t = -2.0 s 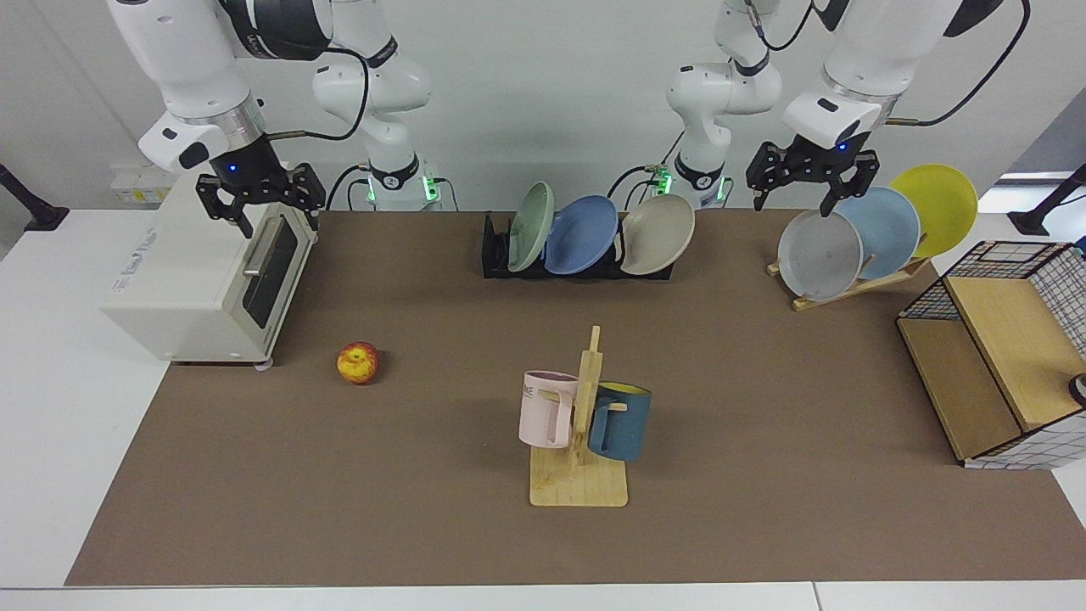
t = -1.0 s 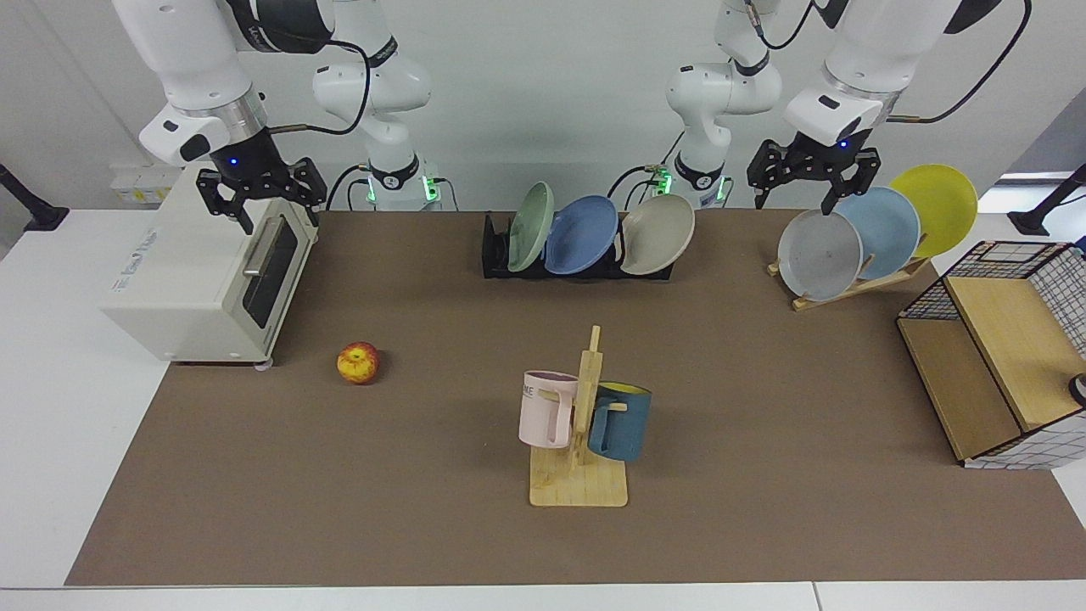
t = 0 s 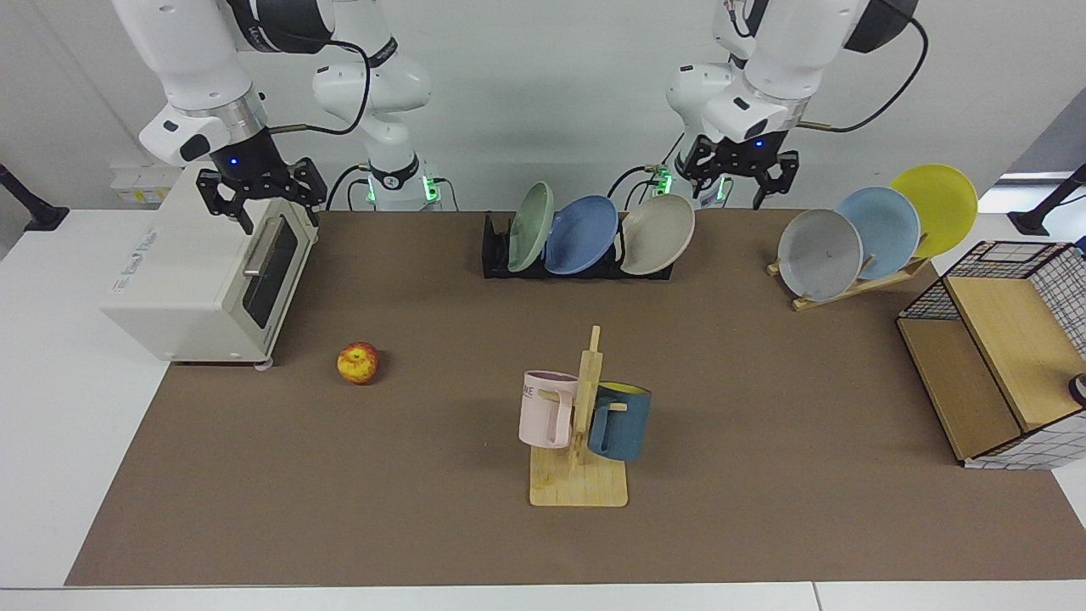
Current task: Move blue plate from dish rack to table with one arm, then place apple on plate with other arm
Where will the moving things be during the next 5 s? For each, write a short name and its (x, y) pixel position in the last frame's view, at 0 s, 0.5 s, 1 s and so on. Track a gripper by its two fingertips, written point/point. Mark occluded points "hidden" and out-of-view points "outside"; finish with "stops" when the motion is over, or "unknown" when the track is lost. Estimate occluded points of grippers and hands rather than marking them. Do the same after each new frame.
blue plate: (580, 234) (580, 234) (580, 234) (578, 237) (572, 236) (583, 236) (612, 263) (622, 315) (615, 329) (593, 332) (571, 339)
robot's left gripper: (695, 197)/(751, 207) (612, 219)/(657, 235) (586, 229)/(626, 245) (573, 224)/(612, 237) (582, 231)/(597, 234) (598, 231)/(603, 232) (629, 256)/(635, 258) (639, 323)/(644, 325) (628, 330)/(632, 331) (610, 335)/(614, 336) (595, 335)/(612, 342)
robot's right gripper: (254, 232)/(315, 224) (254, 232)/(315, 224) (254, 232)/(315, 224) (254, 232)/(315, 224) (254, 232)/(315, 224) (252, 232)/(314, 224) (265, 241)/(325, 232) (278, 284)/(336, 275) (299, 338)/(352, 330) (317, 362)/(366, 355) (343, 370)/(391, 360)

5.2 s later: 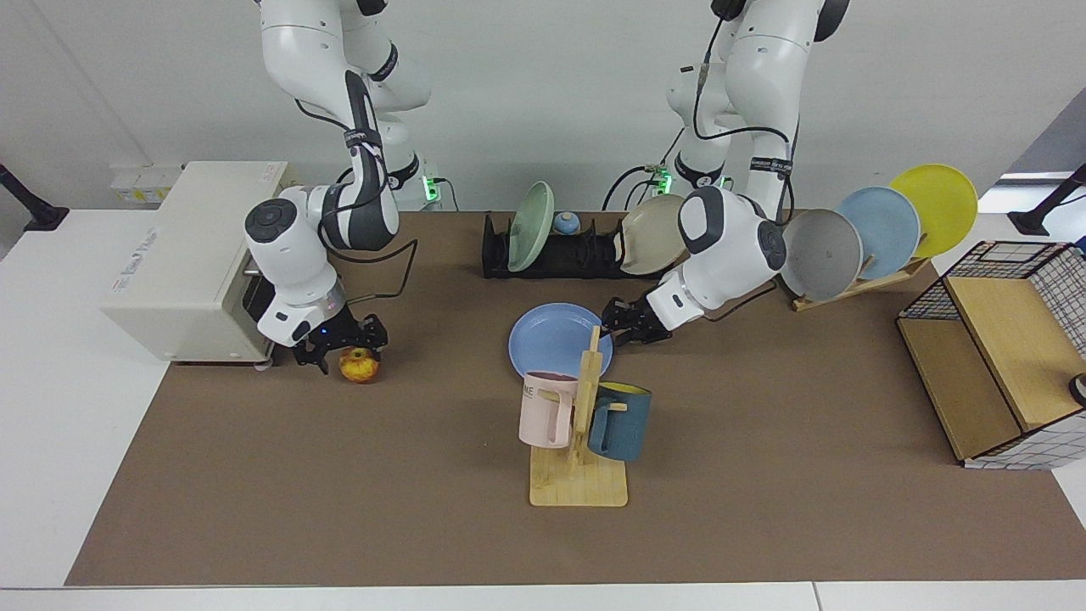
red-yellow apple: (356, 362) (356, 362) (373, 364) (408, 363) (492, 345) (556, 325) (566, 337) stops
robot's left gripper: (597, 335)/(615, 343) (630, 331)/(655, 340) (698, 279)/(739, 288) (721, 223)/(777, 231) (738, 200)/(798, 208) (747, 205)/(808, 213) (751, 196)/(813, 203) stops
robot's right gripper: (329, 371)/(378, 359) (333, 370)/(380, 358) (342, 371)/(378, 361) (395, 369)/(434, 365) (477, 349)/(515, 348) (546, 325)/(582, 325) (549, 341)/(584, 341) (543, 338)/(584, 337) (497, 318)/(546, 319) (381, 280)/(435, 277) (279, 249)/(336, 243)

